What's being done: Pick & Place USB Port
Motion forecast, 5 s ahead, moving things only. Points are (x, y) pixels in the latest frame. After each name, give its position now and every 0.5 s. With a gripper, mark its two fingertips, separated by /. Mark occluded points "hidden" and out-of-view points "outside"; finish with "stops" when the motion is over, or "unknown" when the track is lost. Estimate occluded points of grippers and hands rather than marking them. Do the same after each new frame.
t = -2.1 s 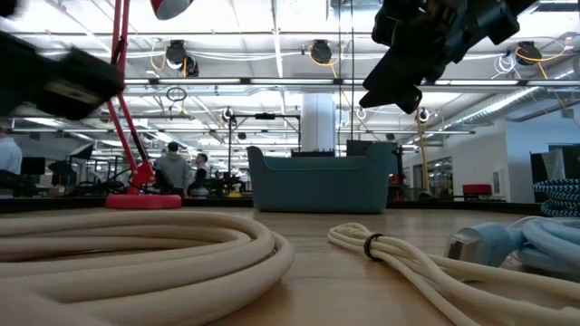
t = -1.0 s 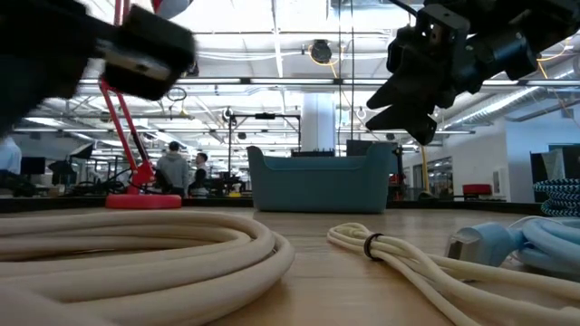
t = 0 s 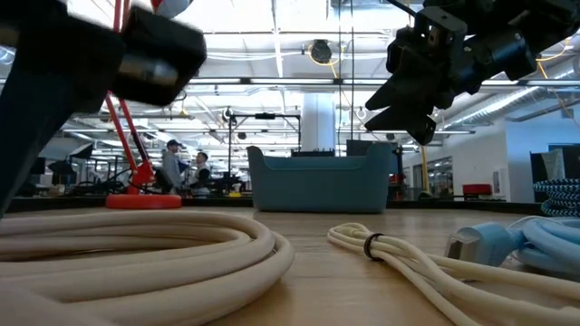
beige coiled USB cable: (134, 268) (178, 221) (222, 174) (246, 112) (269, 50) (279, 39) (285, 42) (275, 52) (210, 9) (219, 9) (224, 11)
robot's left gripper: outside outside (154, 185)/(138, 183) (268, 19)/(266, 12) (294, 15)/(296, 10) (311, 30)/(314, 26) (313, 25)/(316, 22) (296, 39)/(299, 36) outside outside outside
robot's right gripper: (364, 112)/(365, 130) (359, 100)/(359, 120) (355, 90)/(355, 111) (350, 77)/(350, 100) (343, 33)/(341, 60) (343, 13)/(344, 39) (324, 10)/(333, 48) outside/(323, 32) (333, 2)/(336, 53) (301, 0)/(299, 50) outside/(280, 31)

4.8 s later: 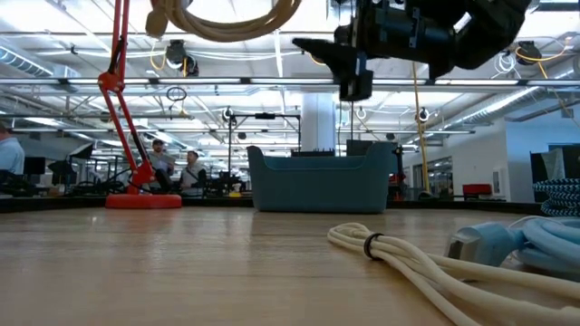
beige coiled USB cable: (225, 9) (223, 13) (227, 16) (239, 19) (245, 20) (246, 18) (259, 49) (271, 80) (288, 109) (306, 138) (303, 156)
robot's left gripper: outside outside outside (209, 7)/(203, 3) (224, 7)/(219, 3) (225, 8)/(220, 4) outside outside outside outside outside
robot's right gripper: outside/(291, 44) outside/(280, 42) (279, 4)/(283, 56) (278, 4)/(283, 56) (278, 8)/(282, 56) (278, 21)/(279, 28) (273, 21)/(273, 23) (284, 62)/(284, 63) (308, 101)/(309, 102) (318, 124)/(318, 125) (307, 150)/(308, 151)

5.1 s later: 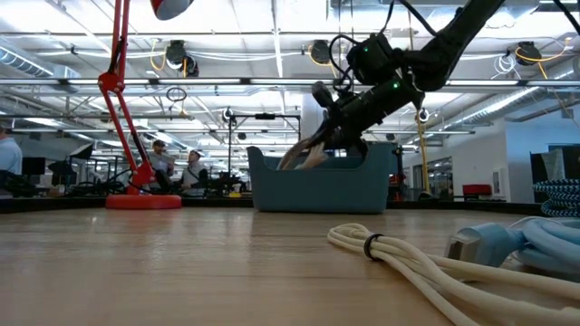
beige coiled USB cable: (303, 159) (301, 159) (303, 163) (312, 168) stops
robot's left gripper: outside outside outside outside outside outside outside (269, 7)/outside (264, 15)/outside (255, 25)/(258, 4) (261, 6)/outside
robot's right gripper: (308, 151)/(309, 152) (303, 146)/(308, 151) (306, 144)/(316, 154) (318, 92)/(326, 102) outside outside outside outside outside/(428, 8) outside/(471, 30) outside

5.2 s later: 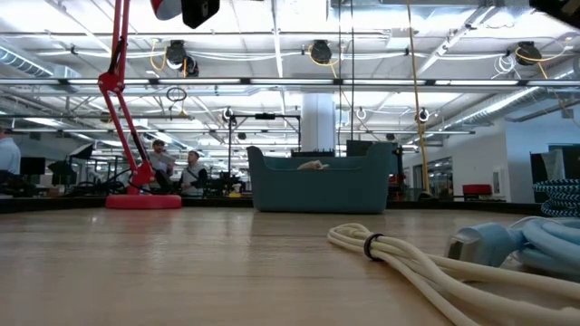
blue and black braided cable: (562, 197) (562, 197) (562, 197) (562, 197) (549, 199) (551, 202) (528, 170) (505, 139) (491, 120) hidden hidden
robot's right gripper: outside outside outside outside outside outside outside outside (492, 20)/(494, 28) outside outside

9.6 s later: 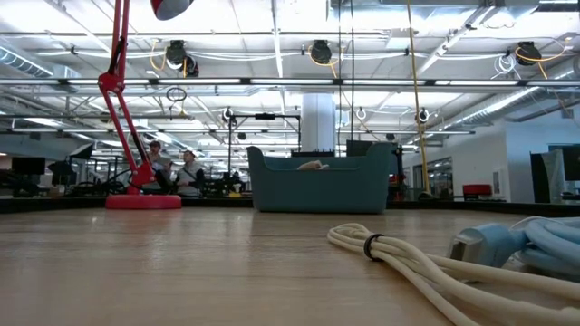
robot's left gripper: outside outside outside outside (57, 33)/(71, 5) outside outside outside outside outside outside
robot's right gripper: outside outside outside outside outside outside outside outside outside outside outside/(514, 15)

